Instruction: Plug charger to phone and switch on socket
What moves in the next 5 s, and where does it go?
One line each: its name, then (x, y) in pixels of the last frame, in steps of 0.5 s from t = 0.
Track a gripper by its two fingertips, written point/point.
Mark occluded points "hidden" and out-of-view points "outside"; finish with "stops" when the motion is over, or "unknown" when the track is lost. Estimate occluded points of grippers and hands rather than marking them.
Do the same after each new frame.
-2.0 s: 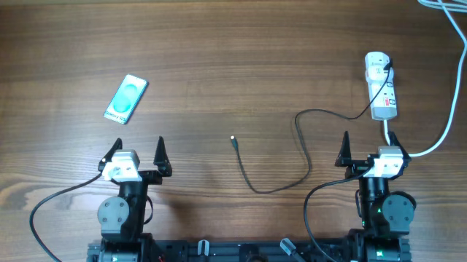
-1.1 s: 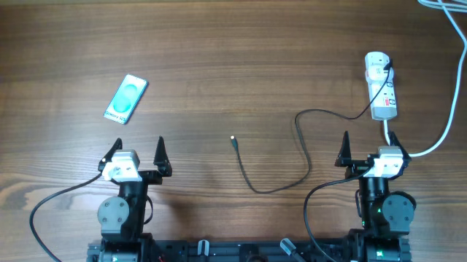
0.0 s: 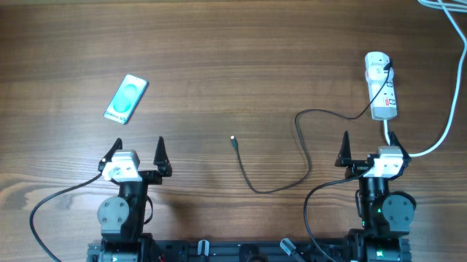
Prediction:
robot's left gripper: (121, 139)/(160, 138) (121, 139)/(160, 138) (121, 139)/(160, 138) (121, 139)/(160, 138) (119, 139)/(158, 137) (123, 136)/(163, 138) (111, 128)/(156, 129) (117, 90)/(161, 86) (153, 80)/(153, 80) (138, 81)/(138, 81) (103, 85)/(107, 83)

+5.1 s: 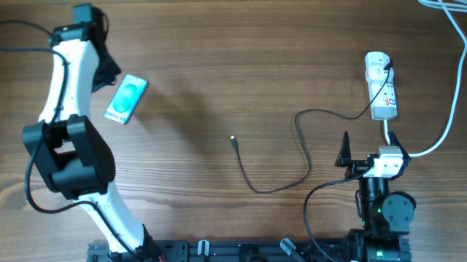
blue-screen smartphone: (126, 99) (126, 99) (126, 99) (134, 101) (140, 103) stops
robot's left gripper: (95, 88)/(100, 85) (69, 108)/(97, 89) (78, 117)/(106, 98) (98, 135)/(125, 115) (113, 147)/(141, 128) (107, 130)/(135, 109) (126, 113)/(152, 93) (134, 125)/(160, 105) (136, 132)/(163, 113) (148, 145)/(176, 127) (140, 134)/(167, 116)

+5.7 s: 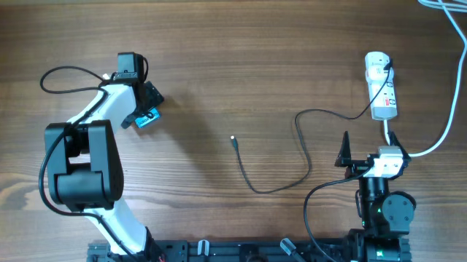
blue-screen smartphone: (139, 103) (139, 108) (147, 119) (171, 119) (182, 122) (186, 116) stops
robot's left gripper: (129, 118)/(152, 101) (134, 119)/(152, 107) (143, 131)/(161, 119) (168, 128)/(191, 123) (172, 128)/(204, 124) (175, 122)/(207, 117) stops

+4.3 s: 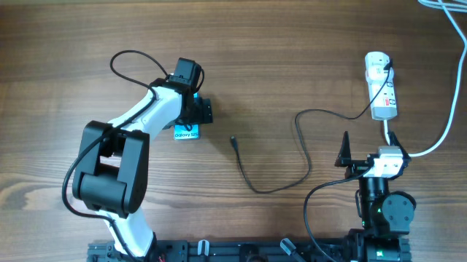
robot's right gripper: (347, 133)/(389, 133) (347, 133)/(389, 133) (347, 133)/(389, 133) (347, 133)/(389, 133) (347, 133)/(390, 133) (332, 137)/(374, 129) (315, 148)/(352, 128) (320, 132)/(355, 115) (304, 117)/(327, 111) (287, 120)/(306, 121) (269, 124)/(287, 122)

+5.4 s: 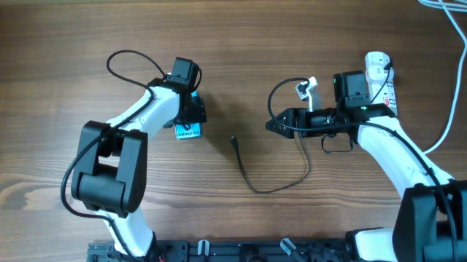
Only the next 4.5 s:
blue-screen smartphone: (187, 115) (191, 114) (201, 116) (210, 122) (217, 125) (222, 126) (229, 131) (237, 138) (241, 142) (245, 146)
robot's left gripper: (177, 121)/(200, 118) (182, 120)/(206, 118) (193, 123)/(213, 118) (204, 130)/(223, 125) (205, 130)/(223, 125) (213, 131)/(231, 129) (224, 139)/(243, 138) (227, 143)/(248, 142) (234, 147)/(254, 149) (236, 148)/(255, 152)
robot's right gripper: (267, 125)/(285, 125) (256, 129)/(273, 126) (229, 136)/(246, 133) (218, 139)/(238, 135) (219, 135)/(241, 131) (220, 136)/(242, 133) (242, 121)/(262, 122) (249, 120)/(270, 123) (248, 120)/(267, 127) (251, 122)/(264, 128)

